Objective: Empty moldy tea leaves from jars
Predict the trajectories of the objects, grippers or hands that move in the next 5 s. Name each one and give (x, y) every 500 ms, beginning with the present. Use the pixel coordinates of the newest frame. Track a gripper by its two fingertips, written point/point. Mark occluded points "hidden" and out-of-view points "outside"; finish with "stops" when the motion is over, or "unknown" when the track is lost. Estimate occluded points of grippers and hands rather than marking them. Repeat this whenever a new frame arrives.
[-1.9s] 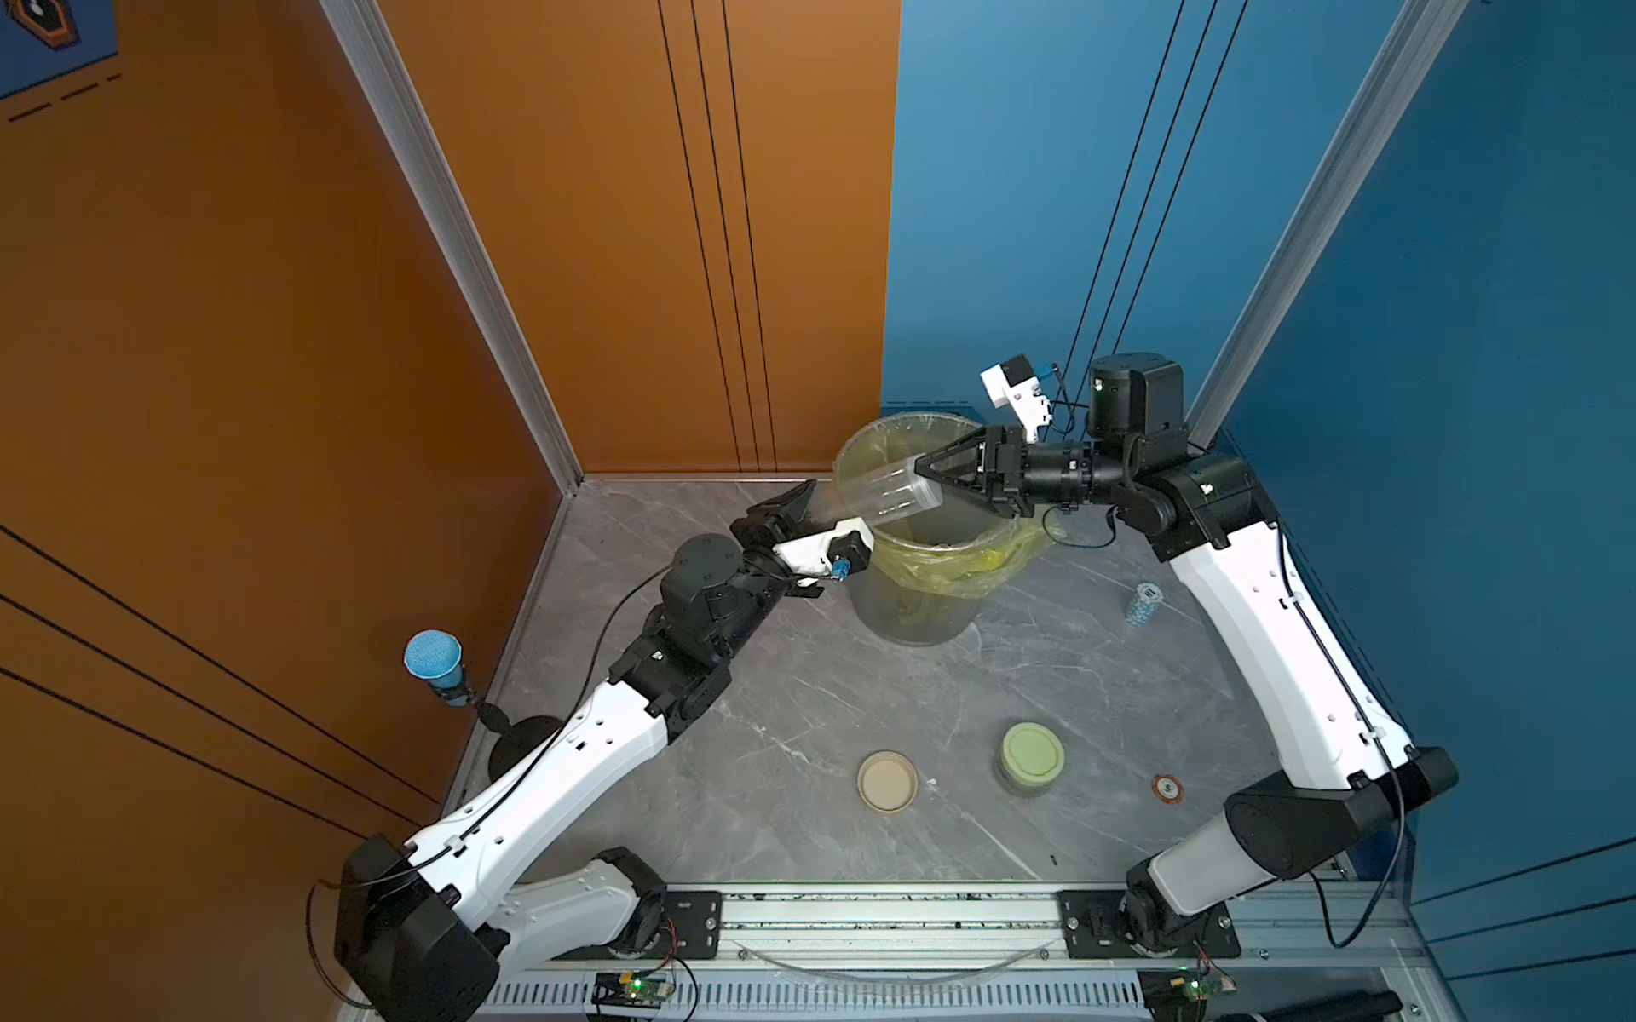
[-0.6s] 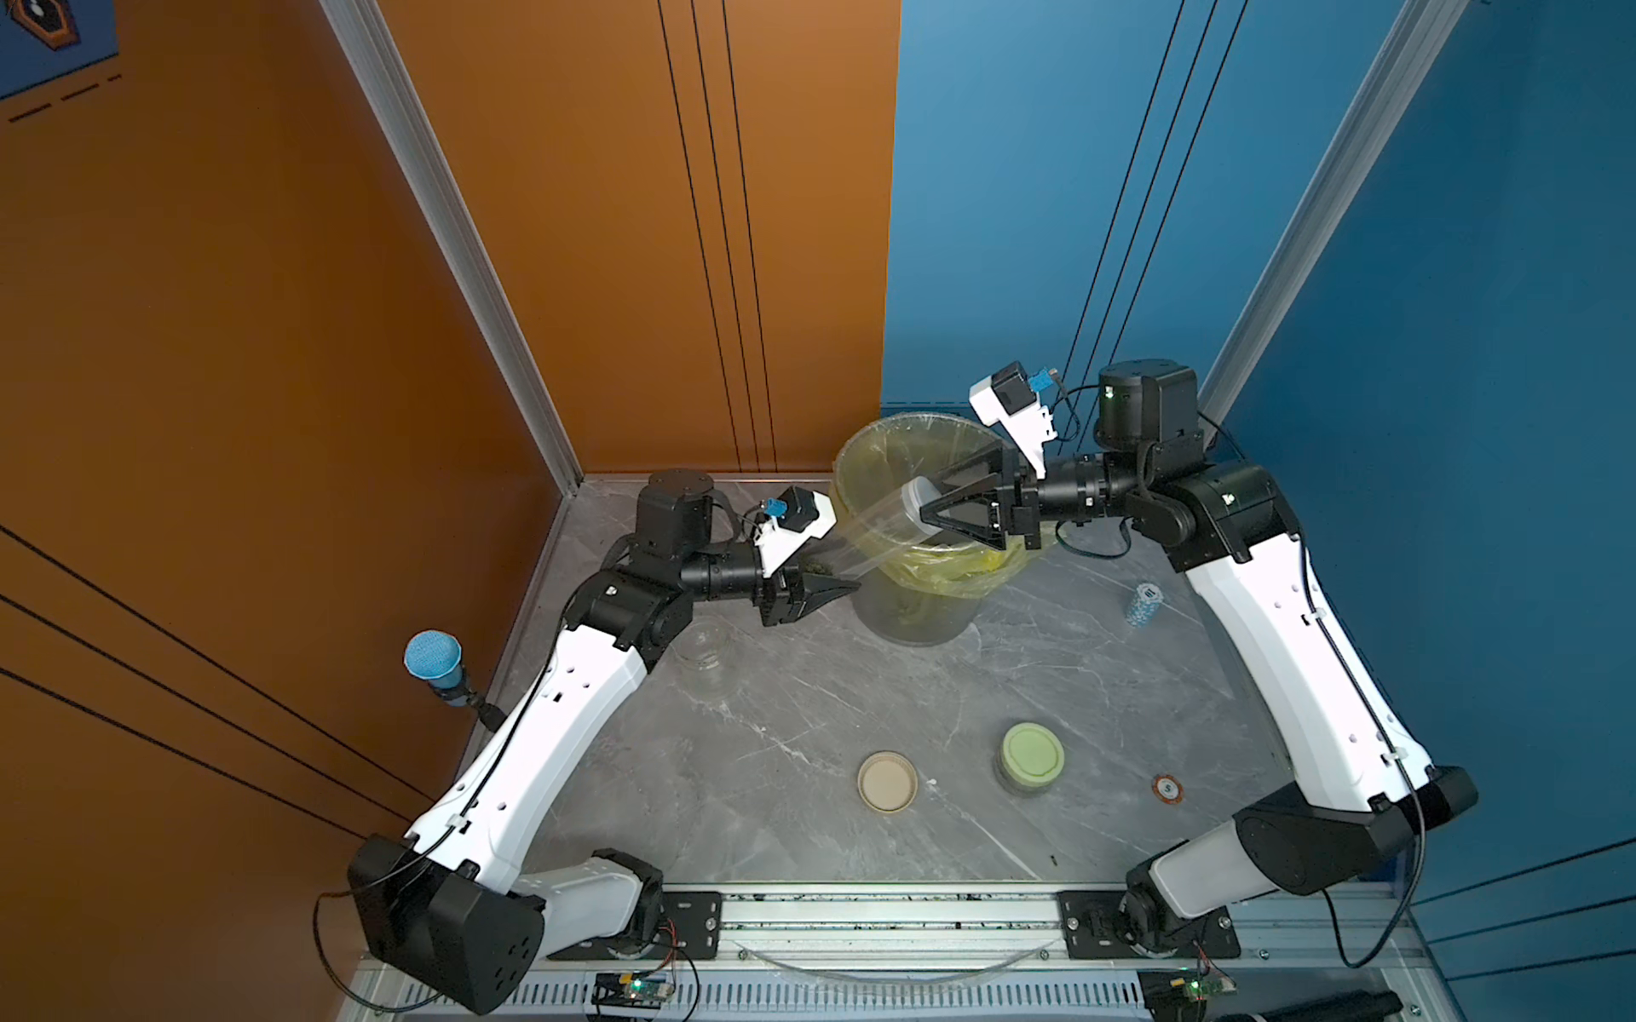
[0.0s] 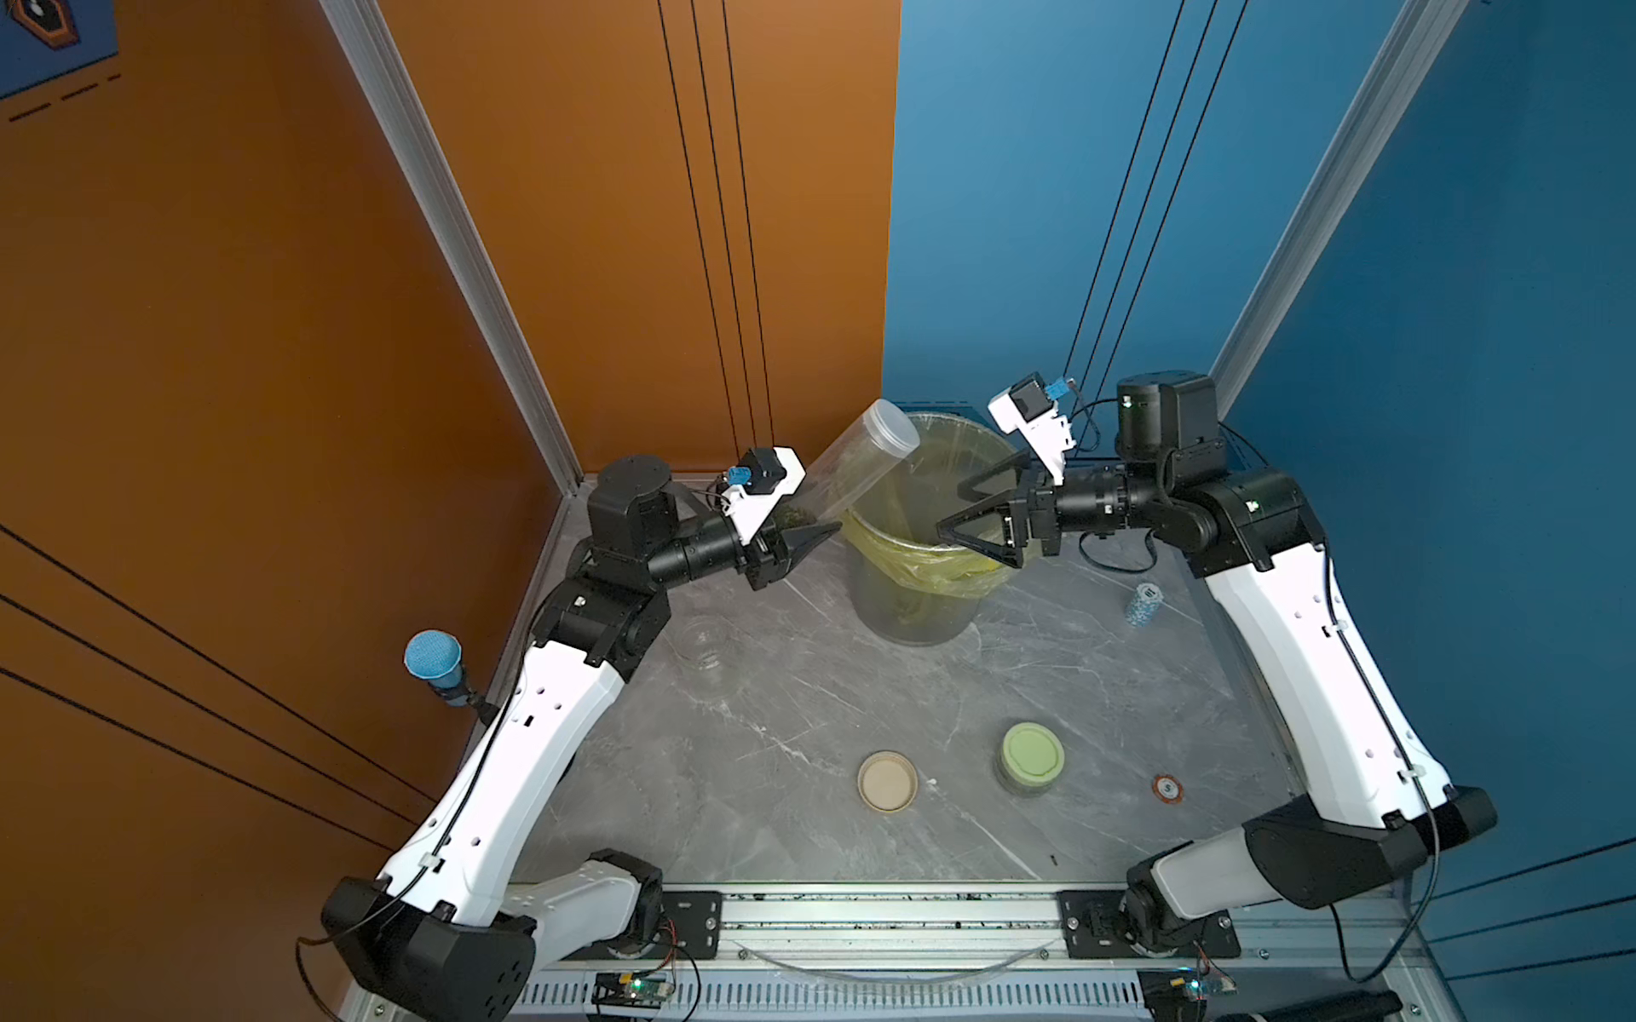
clear plastic jar: (846, 468) (870, 486) (878, 492) (880, 494) (883, 497) (884, 508) (884, 544) (878, 549) (877, 514) (893, 510) (882, 494)
translucent white jar lid: (889, 429) (920, 462) (931, 474) (935, 479) (938, 484) (938, 494) (940, 521) (933, 519) (929, 486) (947, 493) (939, 478)
robot's left gripper: (816, 485)/(839, 525) (822, 490)/(848, 529) (822, 479)/(842, 515) (824, 480)/(842, 516) (825, 481)/(844, 517) (827, 495)/(848, 534) (837, 539)/(855, 584) (847, 566)/(857, 609) (831, 519)/(853, 562) (830, 500)/(851, 540) (825, 486)/(845, 526)
robot's right gripper: (940, 528)/(959, 492) (957, 462)/(975, 488) (932, 455)/(946, 488) (930, 461)/(942, 488) (934, 465)/(943, 482) (931, 475)/(941, 485) (932, 533)/(941, 512) (938, 554)/(939, 515) (939, 542)/(954, 498) (945, 472)/(958, 495) (940, 464)/(950, 489)

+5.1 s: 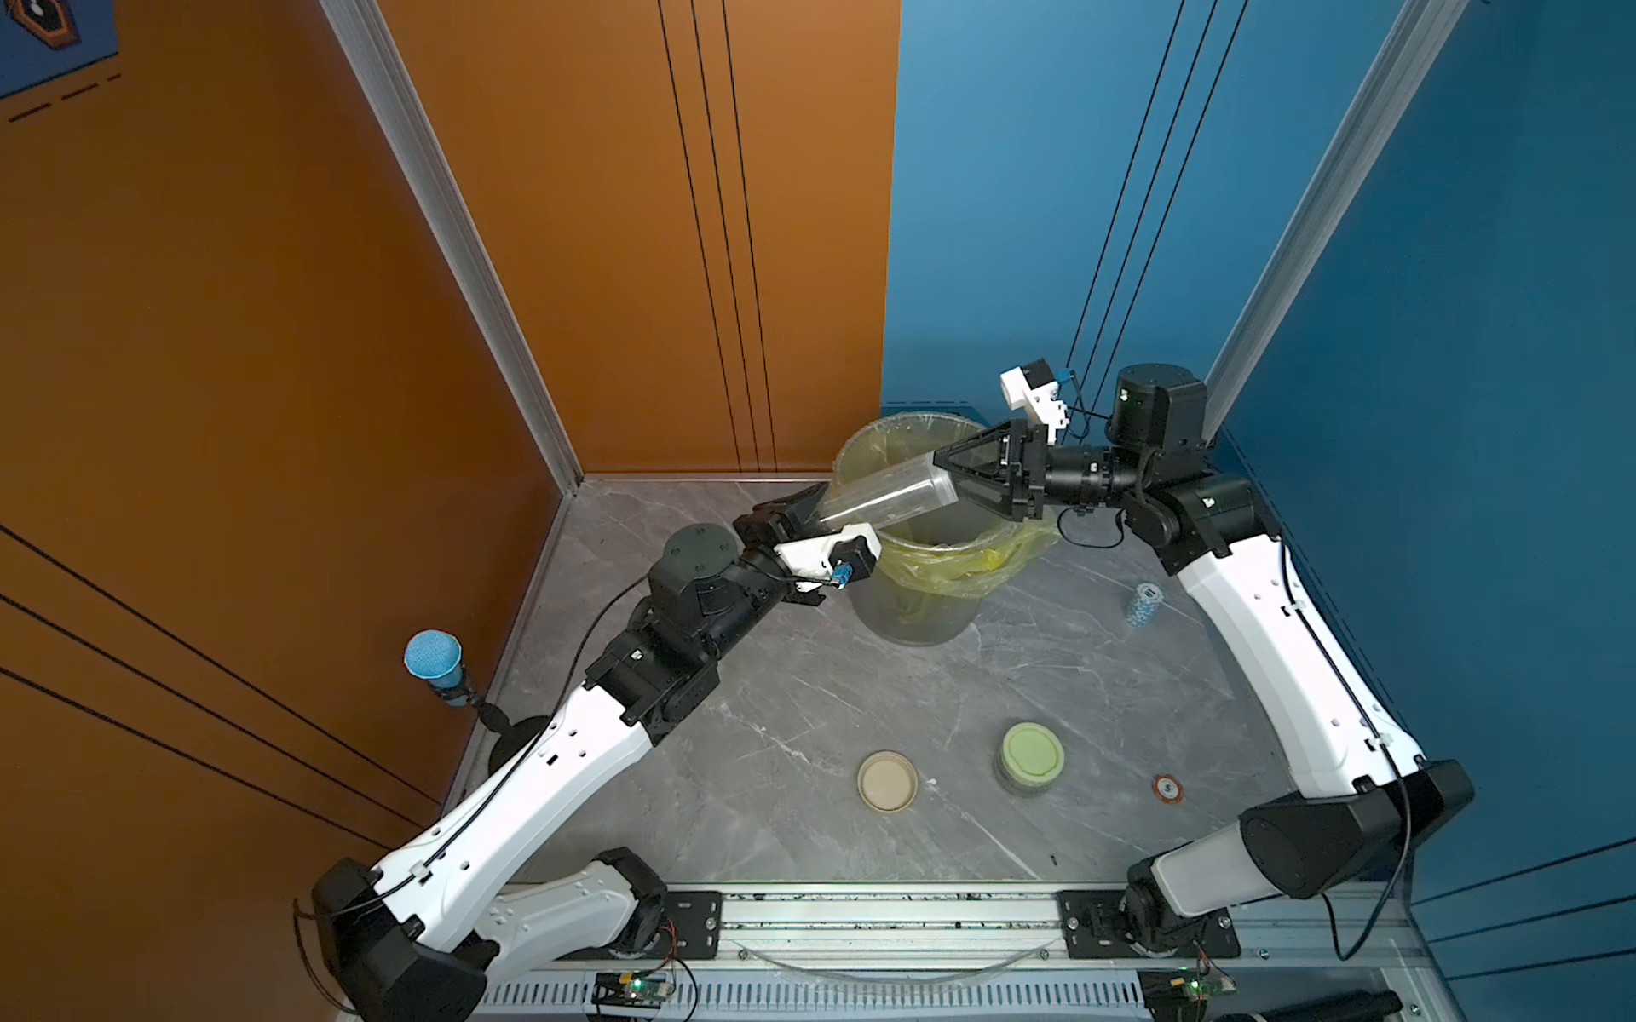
clear plastic jar: (882, 496) (884, 501) (884, 501) (884, 507) (874, 533) (855, 500) (837, 470) stops
translucent white jar lid: (941, 478) (943, 485) (941, 485) (941, 490) (930, 509) (932, 514) (943, 497) (992, 535) (1041, 598) (1053, 644) (1044, 617)
robot's left gripper: (826, 487)/(847, 526) (828, 490)/(848, 530) (828, 491)/(848, 531) (828, 496)/(849, 538) (827, 530)/(846, 573) (823, 529)/(841, 567) (799, 482)/(826, 521) (788, 479)/(819, 516) (779, 480)/(813, 517) (787, 496)/(820, 533) (791, 500)/(823, 538)
robot's right gripper: (936, 459)/(945, 482) (933, 451)/(941, 475) (936, 466)/(942, 482) (937, 473)/(941, 483) (930, 513)/(933, 497) (931, 524)/(933, 491) (931, 509)/(939, 486) (1026, 520)/(1051, 521) (1058, 622)/(1090, 635) (1041, 649)/(1073, 659) (1027, 647)/(1079, 660)

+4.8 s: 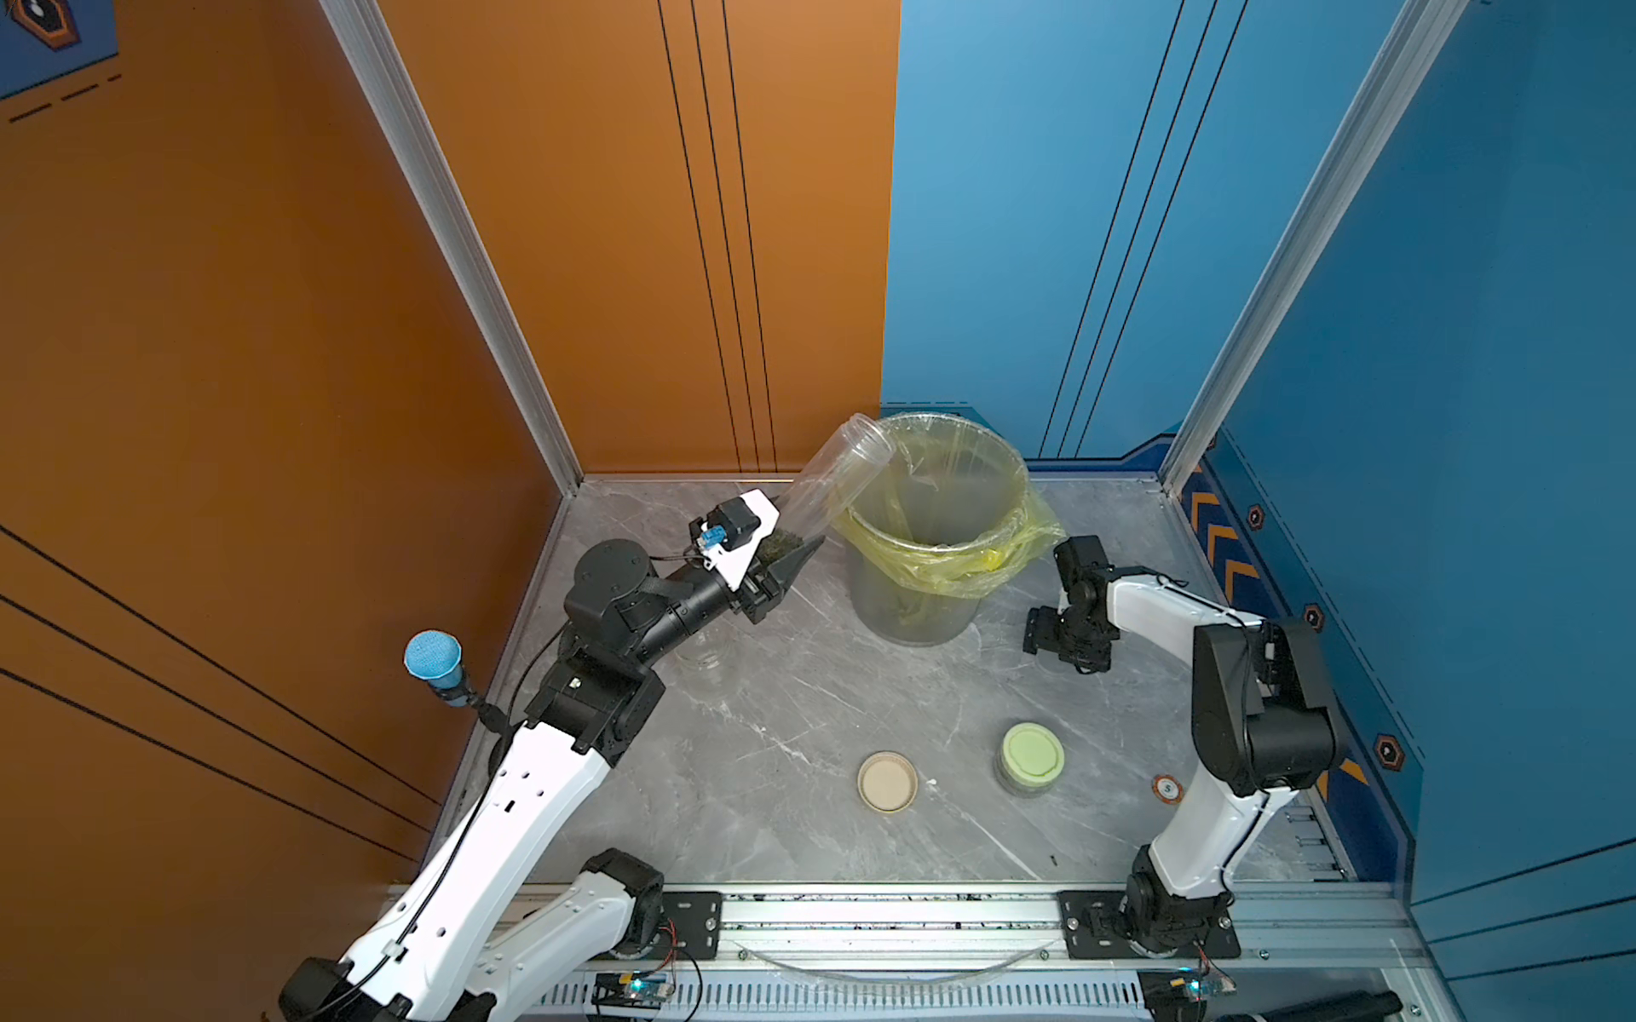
clear plastic jar: (831, 480) (833, 470) (833, 455) (835, 451) (844, 454) (858, 471) (869, 477) stops
translucent white jar lid: (1043, 639) (1046, 585) hidden hidden hidden hidden hidden hidden hidden hidden hidden
robot's left gripper: (789, 500)/(821, 537) (792, 491)/(824, 528) (792, 477)/(824, 513) (794, 476)/(825, 512) (804, 480)/(834, 515) (822, 491)/(849, 527) (833, 495)/(858, 534) (840, 490)/(865, 529) (838, 488)/(863, 526) (842, 490)/(866, 529) (835, 472)/(876, 537)
robot's right gripper: (1029, 649)/(1077, 662) (1033, 592)/(1094, 590) (1031, 509)/(1082, 446) (1082, 524)/(1132, 458) (1033, 513)/(1064, 444) (942, 485)/(939, 432) (912, 502)/(897, 459) (896, 482)/(880, 444) (894, 475)/(877, 443) (892, 466)/(874, 437) (894, 460)/(880, 432)

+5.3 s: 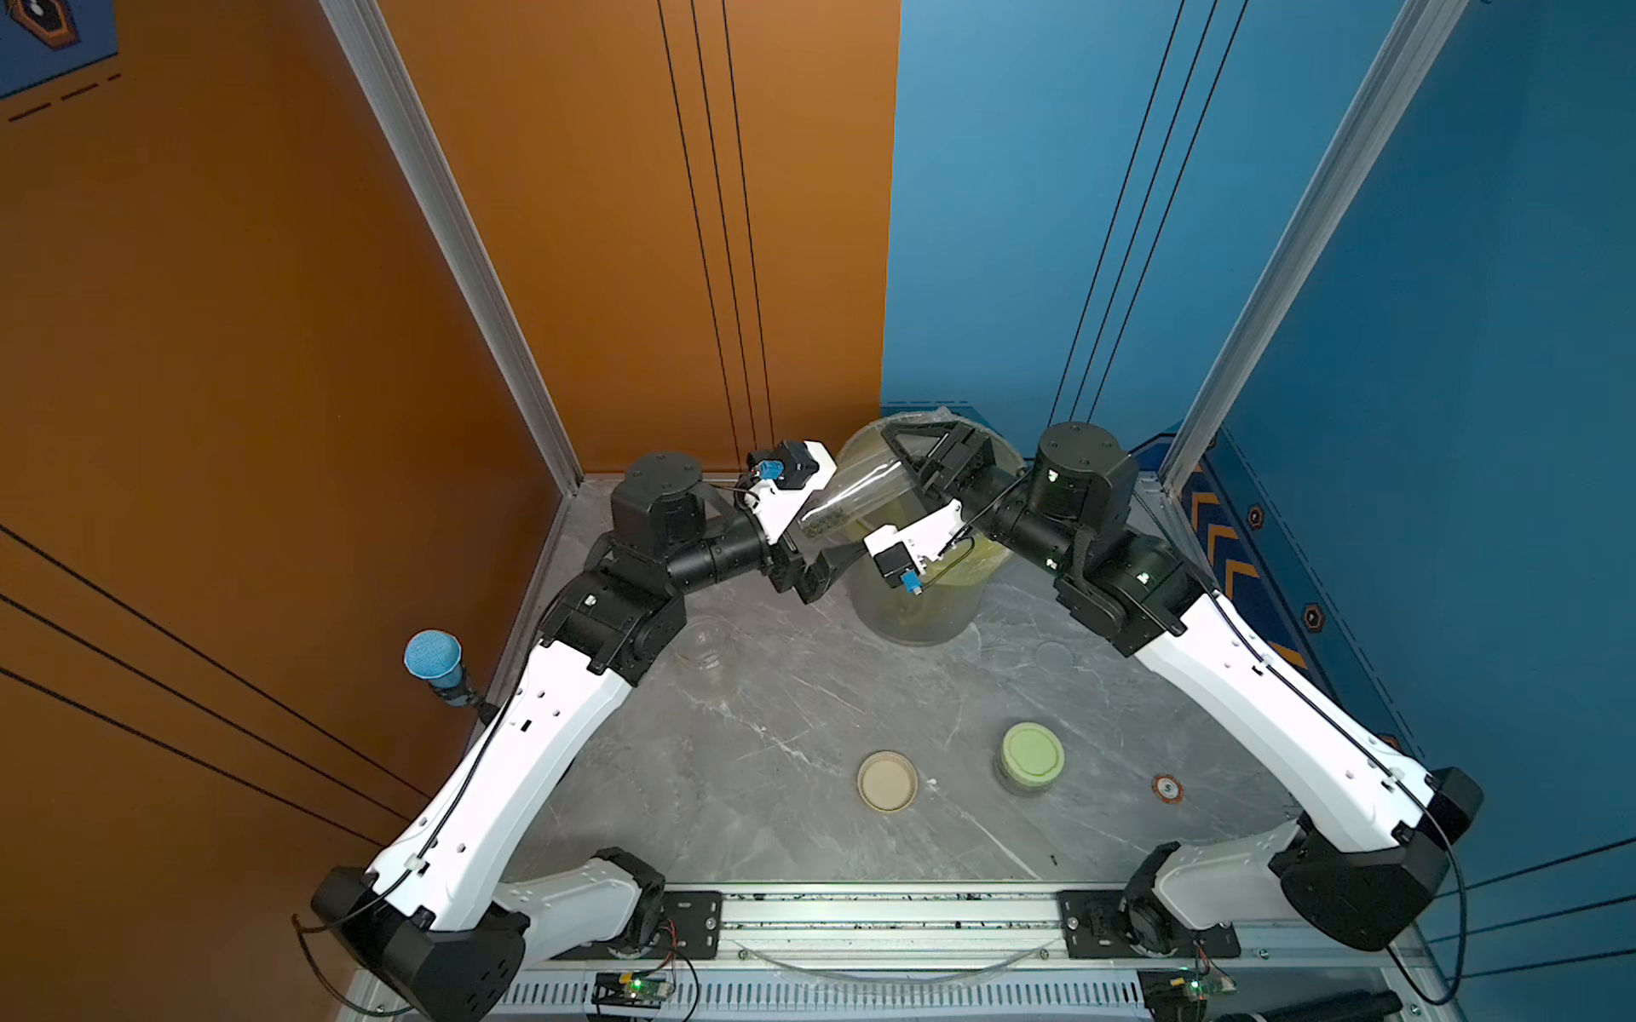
clear plastic jar: (874, 478) (887, 468) (875, 459) (879, 431) (907, 400) (953, 357) (951, 342) (917, 349) (883, 364) (852, 388) (842, 404)
robot's left gripper: (825, 468)/(872, 541) (766, 483)/(823, 548) (695, 510)/(770, 564) (700, 541)/(771, 589) (703, 548)/(774, 595) (705, 545)/(777, 593) (707, 545)/(778, 593) (727, 525)/(795, 573) (757, 393)/(814, 429) (794, 356)/(837, 395) (812, 369)/(845, 397)
robot's right gripper: (900, 457)/(888, 430) (916, 452)/(908, 422) (895, 465)/(903, 430) (894, 453)/(919, 420) (912, 430)/(947, 407) (933, 389)/(968, 380) (922, 375)/(955, 366) (899, 386)/(935, 367) (882, 399)/(915, 368) (861, 415)/(887, 377) (853, 422)/(876, 384)

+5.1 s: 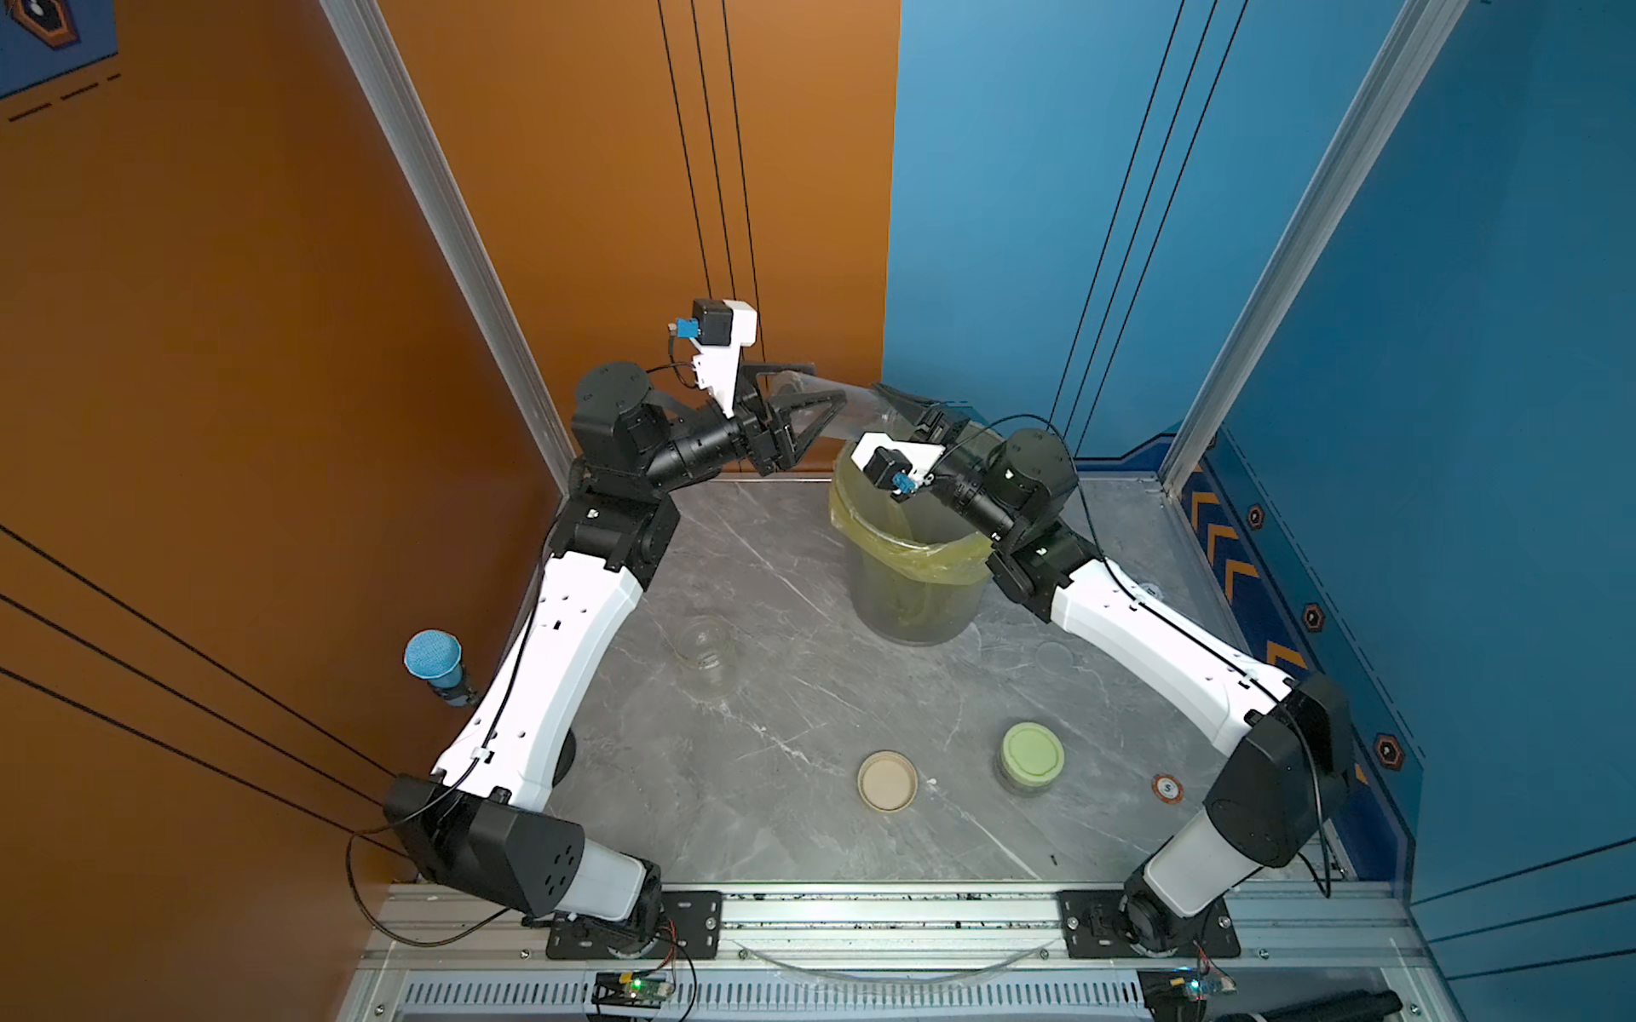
clear plastic jar: (841, 406) (841, 409) (831, 424) (821, 439) (825, 437) (829, 434) (833, 432) (827, 415) (821, 399) (819, 388) (832, 397)
robot's left gripper: (814, 371)/(843, 397) (815, 374)/(839, 396) (795, 384)/(829, 416) (786, 423)/(819, 455) (788, 431)/(822, 460) (800, 419)/(827, 445) (808, 425)/(830, 444) (806, 418)/(828, 437) (776, 388)/(804, 408) (780, 399)/(813, 423) (792, 410)/(828, 439)
robot's right gripper: (851, 424)/(873, 386) (848, 423)/(870, 386) (845, 429)/(864, 392) (843, 439)/(856, 401) (853, 431)/(866, 393) (854, 432)/(866, 394) (854, 431)/(866, 394) (851, 449)/(873, 379) (921, 429)/(995, 350) (963, 351)/(982, 378) (886, 359)/(881, 398)

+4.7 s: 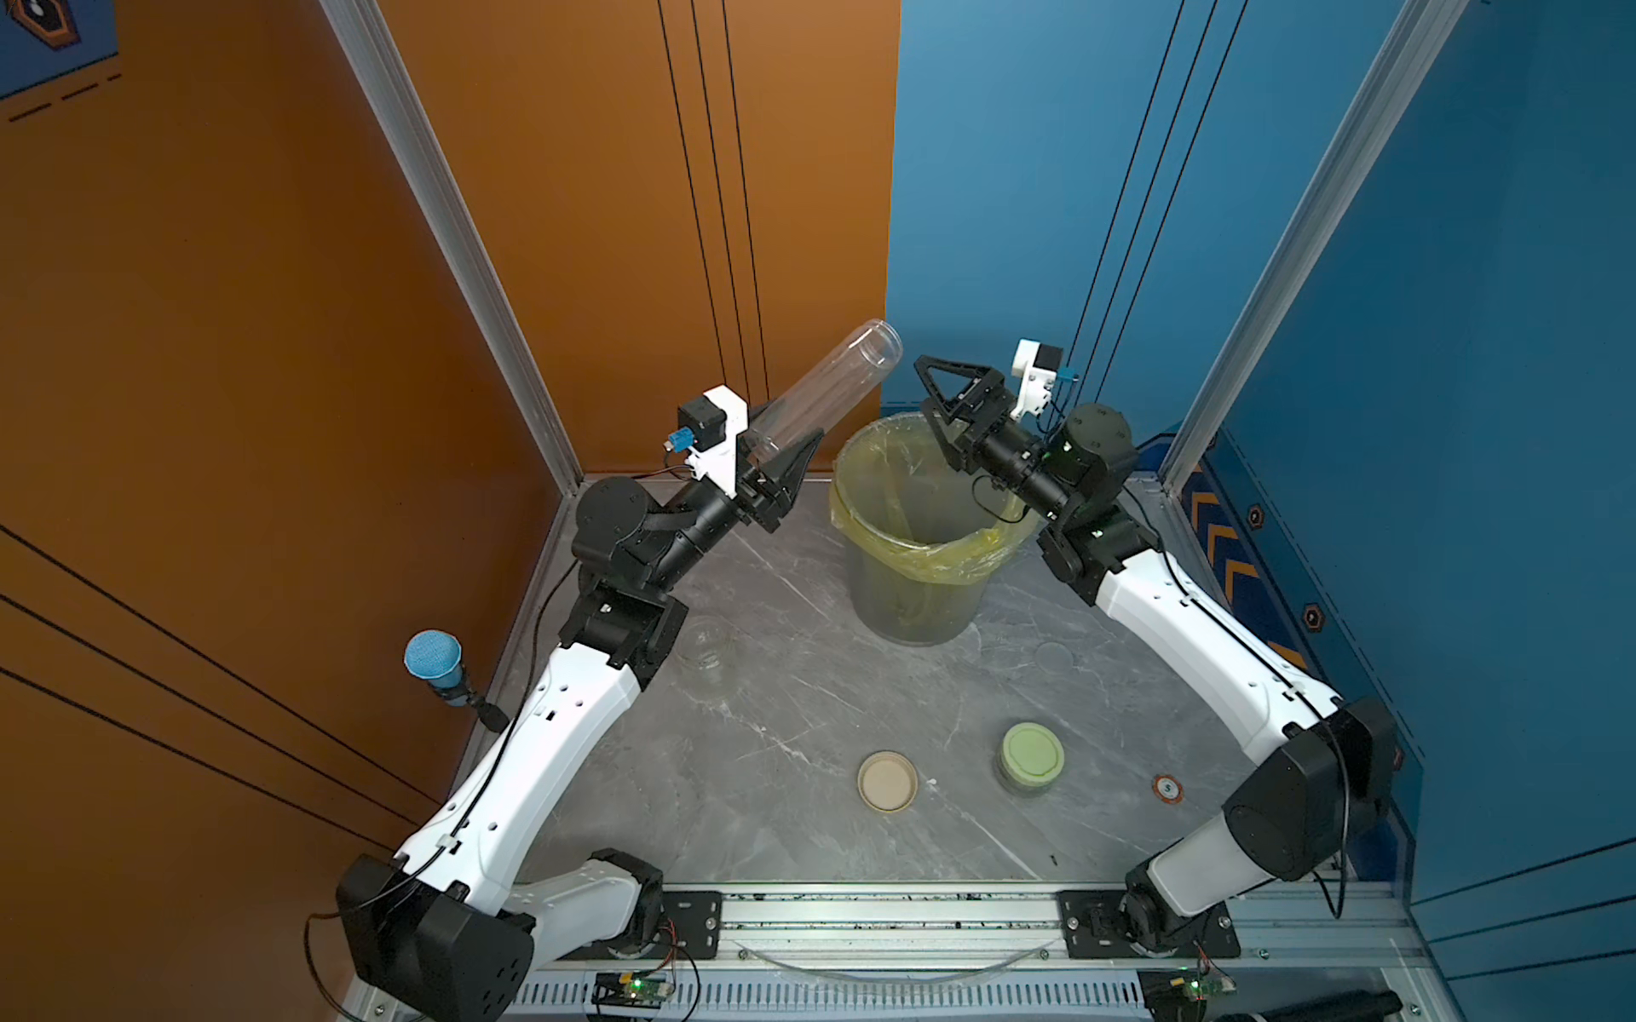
clear plastic jar: (826, 393) (836, 399) (833, 409) (802, 461) (771, 513) (749, 556) (731, 597) stops
robot's left gripper: (784, 403)/(819, 431) (794, 410)/(830, 439) (802, 419)/(837, 448) (756, 417)/(828, 471) (576, 471)/(678, 487) (550, 507)/(650, 509) (546, 517)/(645, 519) (574, 527)/(668, 532) (581, 527)/(674, 534) stops
robot's right gripper: (920, 361)/(925, 401) (873, 356)/(867, 392) (853, 335)/(849, 361) (844, 339)/(848, 358) (729, 481)/(760, 466) (712, 583)/(746, 557) (685, 599)/(717, 575) (700, 545)/(734, 529) (705, 553)/(739, 536) (706, 562)/(747, 542) (696, 567)/(753, 538)

